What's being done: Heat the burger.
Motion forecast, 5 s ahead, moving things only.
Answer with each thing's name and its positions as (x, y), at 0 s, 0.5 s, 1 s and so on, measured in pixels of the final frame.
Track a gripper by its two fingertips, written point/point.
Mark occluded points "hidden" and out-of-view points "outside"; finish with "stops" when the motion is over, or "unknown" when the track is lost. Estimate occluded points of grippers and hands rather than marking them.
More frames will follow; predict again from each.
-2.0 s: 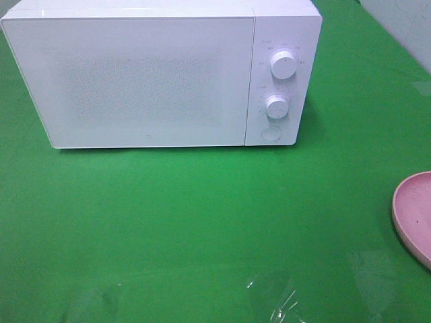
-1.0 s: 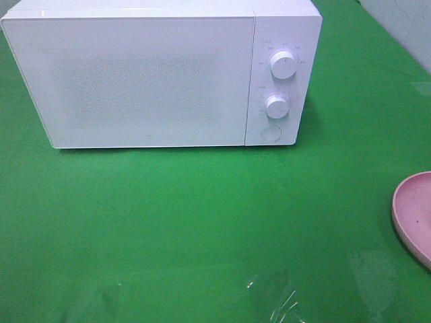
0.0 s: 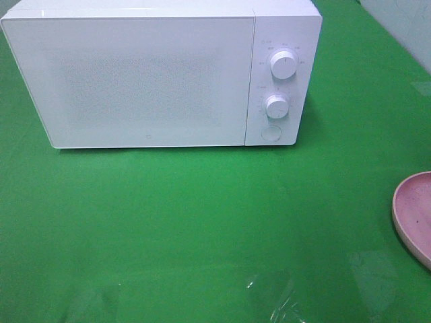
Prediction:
black robot gripper: outside outside (408, 69)/(413, 66) (345, 103)/(350, 100) (298, 125)/(303, 124) (281, 131)/(286, 131) (291, 141)/(294, 145) (289, 149)/(290, 154) (288, 143)/(288, 148) (276, 136)/(276, 140) (269, 132)/(269, 136)

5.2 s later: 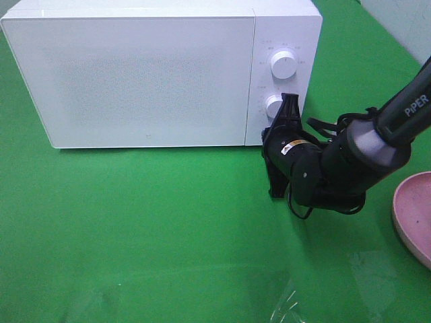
white microwave door: (135, 82) (135, 85) (135, 88) (123, 103) (93, 135) (80, 147) stops
black robot gripper: (269, 131)/(269, 135) (269, 131)/(269, 135) (270, 130)/(270, 134) (270, 130)/(270, 134) (270, 130)/(270, 134) (272, 129)/(272, 133) (267, 156)/(268, 163) (265, 192)/(266, 201) (319, 220)/(324, 225) (370, 206)/(380, 207) (394, 205)/(415, 200)

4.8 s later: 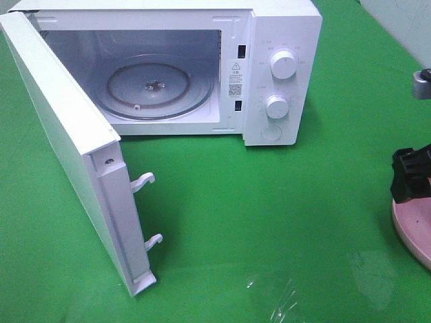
pink plate: (430, 223) (430, 223) (430, 223) (430, 223) (430, 223) (430, 223) (430, 224) (430, 225) (430, 215) (430, 201) (430, 209)
black robot gripper: (396, 198)/(412, 195) (389, 214)/(414, 206) (373, 222)/(405, 213) (368, 229)/(419, 220) (375, 233)/(420, 226) (393, 228)/(406, 225) (397, 236)/(407, 232) (401, 249)/(411, 244) (403, 241)/(412, 236) (401, 234)/(408, 228) (400, 253)/(405, 245)

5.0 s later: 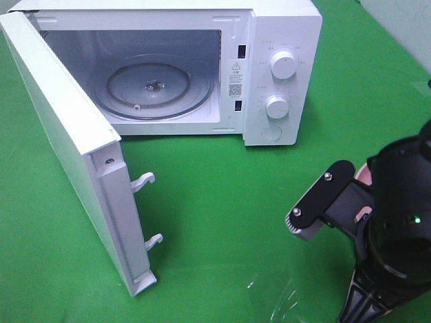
pink plate: (430, 209) (409, 211) (388, 205) (367, 201) (332, 201) (308, 201) (288, 201) (268, 201) (248, 179) (229, 162) (219, 156)
burger: hidden (422, 187) (399, 176) (371, 168) (327, 164) (299, 164) (275, 165) (251, 166) (233, 144) (216, 125) (204, 123)
black robot gripper: (400, 253)/(405, 245) (402, 260)/(405, 251) (393, 258)/(395, 249) (377, 258)/(379, 248) (355, 256)/(357, 247) (341, 251)/(343, 242) (329, 245)/(331, 236) (318, 239)/(319, 230) (302, 212)/(303, 203) (287, 192)/(288, 183) (275, 184)/(277, 175)

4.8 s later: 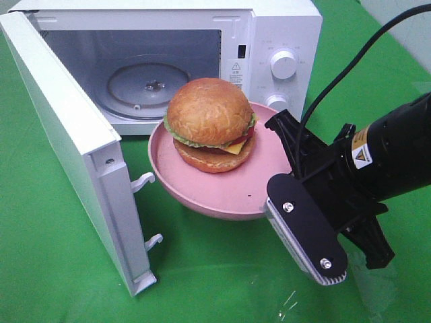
pink plate: (225, 159) (210, 151) (196, 142) (185, 138) (174, 133) (164, 123) (156, 109) (155, 101) (151, 96) (150, 93) (151, 92)
burger: (210, 124) (194, 120) (180, 116) (168, 111) (156, 107) (148, 98) (145, 82) (146, 75) (141, 72) (141, 70) (143, 69)
black robot gripper: (284, 188)/(285, 180) (263, 178)/(264, 169) (243, 168)/(245, 160) (227, 161)/(229, 153) (212, 154)/(213, 147) (196, 144)/(198, 137) (183, 129)/(185, 123) (176, 121)/(178, 114) (168, 117)/(169, 111) (165, 116)/(166, 108) (165, 118)/(167, 106)

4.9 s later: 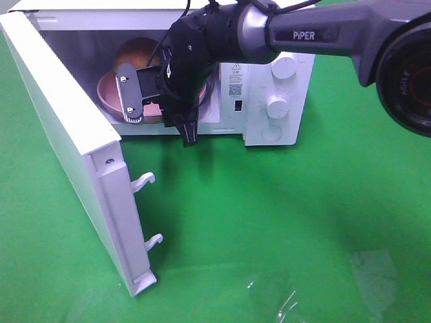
black robot gripper: (164, 117)/(166, 106) (170, 123)/(171, 103) (180, 129)/(180, 100) (205, 137)/(205, 104) (234, 150)/(237, 117) (286, 181)/(294, 164) outside outside outside outside outside

